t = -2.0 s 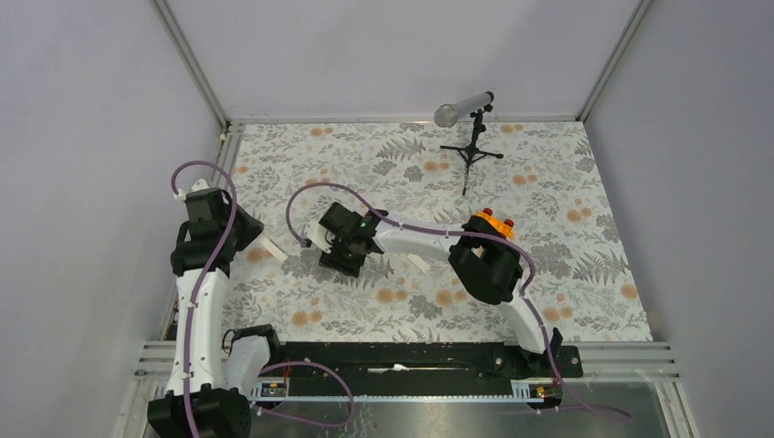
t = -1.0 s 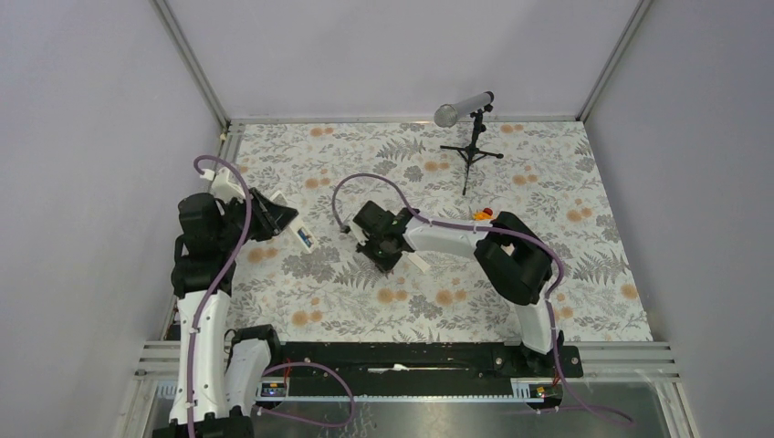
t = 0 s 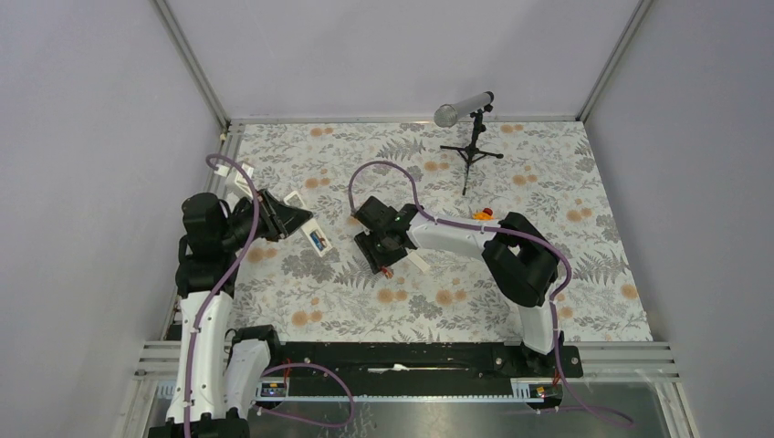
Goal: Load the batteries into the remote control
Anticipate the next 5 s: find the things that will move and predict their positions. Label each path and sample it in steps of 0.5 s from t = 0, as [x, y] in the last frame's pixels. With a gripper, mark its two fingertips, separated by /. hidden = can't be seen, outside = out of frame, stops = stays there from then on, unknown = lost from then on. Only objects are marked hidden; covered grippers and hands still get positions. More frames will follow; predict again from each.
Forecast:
white remote control: [308, 224] [293, 221] [290, 220] [290, 219] [291, 220] [287, 221] [261, 225] [260, 225] [266, 223] [285, 218] [307, 214]
robot's left gripper: [306, 212]/[310, 211] [286, 208]/[291, 207] [285, 209]/[291, 208] [287, 208]/[292, 207] [287, 208]/[292, 206] [285, 208]/[290, 207] [251, 211]/[257, 208] [251, 210]/[256, 207] [251, 210]/[257, 207] [258, 207]/[264, 204] [305, 203]/[309, 202]
robot's right gripper: [374, 271]/[388, 263] [383, 266]/[392, 261] [383, 269]/[391, 266] [390, 265]/[390, 265] [379, 257]/[401, 259] [385, 279]/[391, 260] [392, 275]/[390, 257] [387, 276]/[384, 261] [383, 271]/[382, 268] [383, 273]/[383, 270] [397, 254]/[398, 251]

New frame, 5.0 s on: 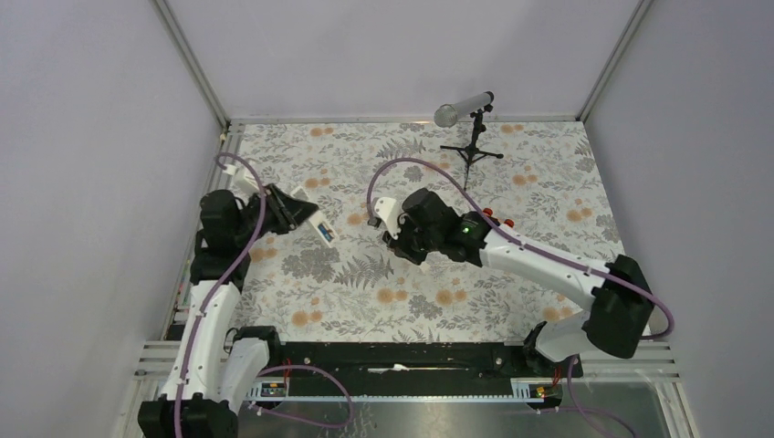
white remote control: [314, 215] [337, 220] [359, 225] [340, 225] [308, 241] [285, 250] stops
red battery: hidden hidden [380, 294] [381, 357] [381, 357] [381, 357] [379, 359] hidden hidden hidden hidden
robot's left gripper: [312, 206]/[316, 205] [356, 211]/[358, 210] [360, 213]/[361, 210] [329, 212]/[332, 208] [301, 226]/[305, 222] [273, 235]/[278, 231] [279, 237]/[284, 233] stops
robot's right gripper: [397, 253]/[398, 250] [376, 225]/[378, 224] [378, 235]/[378, 235] [384, 264]/[390, 259] [388, 322]/[395, 318] [377, 345]/[381, 331] [385, 356]/[378, 339] [387, 366]/[376, 352] [377, 358]/[377, 358] [380, 333]/[380, 333] [404, 297]/[404, 296]

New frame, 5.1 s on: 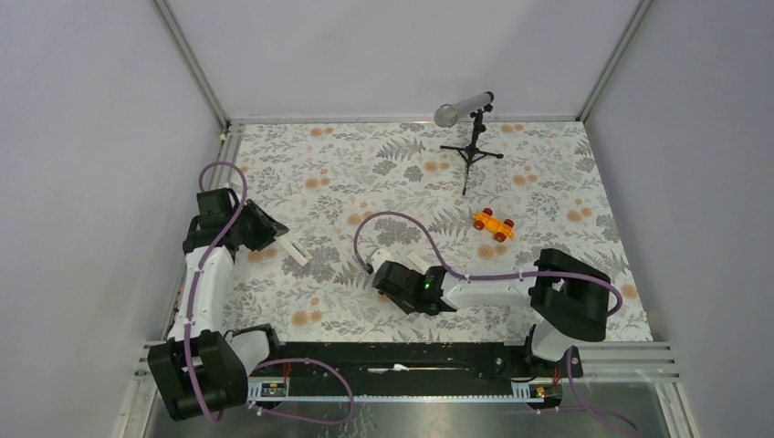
white remote control: [290, 247] [290, 246] [299, 246] [341, 239] [315, 240] [293, 240] [291, 241] [297, 238] [313, 232] [338, 223] [331, 237]
red battery: hidden hidden hidden [368, 269] [367, 247] [370, 244] hidden hidden [372, 246] [366, 253] [380, 339]
robot's left gripper: [281, 233]/[285, 229] [280, 232]/[284, 227] [292, 232]/[296, 229] [348, 226]/[351, 225] [293, 222]/[297, 218] [278, 224]/[283, 220] [277, 224]/[282, 220] [280, 224]/[285, 221] [309, 220]/[313, 217] [334, 211]/[337, 209] [323, 225]/[327, 222]
robot's right gripper: [403, 298]/[406, 294] [407, 300]/[411, 295] [409, 296]/[409, 296] [392, 267]/[392, 267] [369, 249]/[390, 237] [362, 244]/[372, 235] [370, 244]/[375, 240] [372, 242]/[373, 240] [380, 240]/[381, 239] [373, 228]/[373, 227] [379, 254]/[386, 251]

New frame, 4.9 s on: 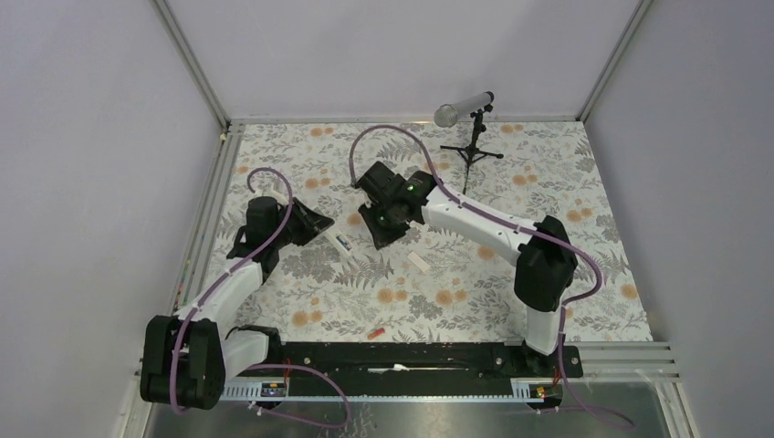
white remote control: [334, 236] [313, 244] [304, 248] [296, 254] [296, 254] [296, 255] [296, 255] [296, 255] [319, 256] [358, 257] [375, 256]
red battery: [376, 333] [395, 363] [397, 362] hidden hidden hidden hidden hidden hidden hidden hidden
robot's left gripper: [328, 224]/[331, 221] [301, 231]/[305, 227] [295, 236]/[300, 232] [285, 242]/[289, 238] [285, 242]/[289, 238] [285, 243]/[289, 239] [285, 243]/[289, 239] [285, 243]/[289, 239] [309, 244]/[312, 241] [366, 248]/[368, 246] [379, 243]/[380, 240]
robot's right gripper: [377, 247]/[382, 245] [390, 325]/[397, 313] [395, 367]/[397, 353] [396, 363]/[398, 354] [396, 362]/[397, 354] [397, 357]/[398, 350] [399, 348]/[400, 346] [411, 317]/[412, 315] [414, 313]/[415, 311] [400, 282]/[403, 280] [395, 279]/[397, 277]

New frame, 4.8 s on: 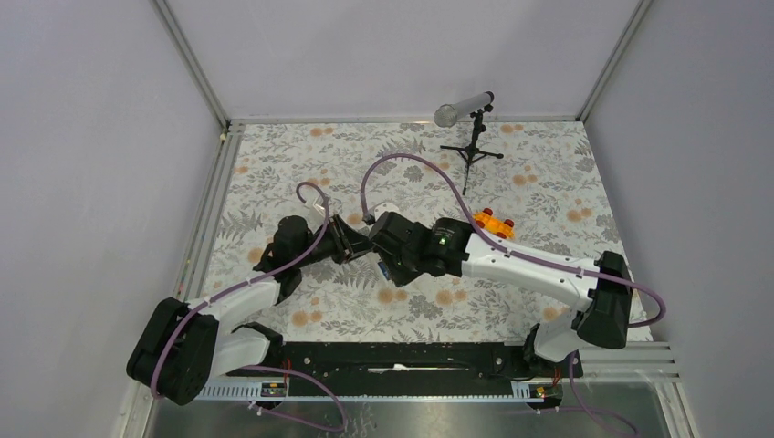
white remote control: [375, 256] [376, 256] [377, 255] [378, 255] [382, 255] [377, 220] [372, 203] [370, 198] stops
red battery: hidden hidden hidden hidden [395, 270] hidden [388, 211] [382, 201] hidden hidden [375, 197]
robot's left gripper: [377, 245]/[379, 243] [380, 243]/[381, 241] [382, 246]/[383, 244] [382, 246]/[384, 244] [383, 246]/[384, 243] [378, 205]/[378, 201] [374, 193]/[372, 188] [368, 186]/[366, 181] stops
robot's right gripper: [393, 276]/[396, 274] [396, 278]/[398, 276] [396, 274]/[399, 272] [394, 273]/[399, 270] [385, 266]/[404, 256] [382, 222]/[410, 221] [388, 201]/[413, 208] [385, 198]/[406, 208] [384, 195]/[398, 203] [379, 196]/[389, 202] [377, 196]/[384, 200]

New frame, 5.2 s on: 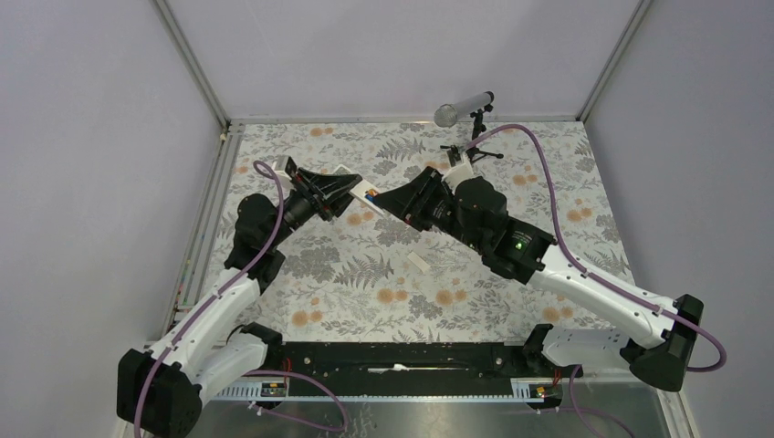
white remote control: [363, 192] [362, 197] [362, 201] [363, 206] [359, 234] [360, 257] stops
red battery: [375, 197] hidden hidden hidden [366, 263] [369, 265] [370, 267] [369, 267] [369, 268] [369, 270] [371, 275]
robot's left gripper: [363, 181]/[361, 176] [363, 185]/[362, 180] [363, 192]/[364, 188] [361, 193]/[363, 190] [359, 224]/[363, 221] [361, 245]/[367, 244] stops
robot's right gripper: [376, 197]/[381, 200] [369, 201]/[388, 210] [368, 204]/[386, 212] [365, 210]/[385, 216] [375, 241]/[401, 241] [381, 272]/[397, 271] [370, 267]/[385, 269] [369, 260]/[382, 262] [378, 260]/[388, 262] [367, 262]/[378, 264] [372, 266]/[377, 266]

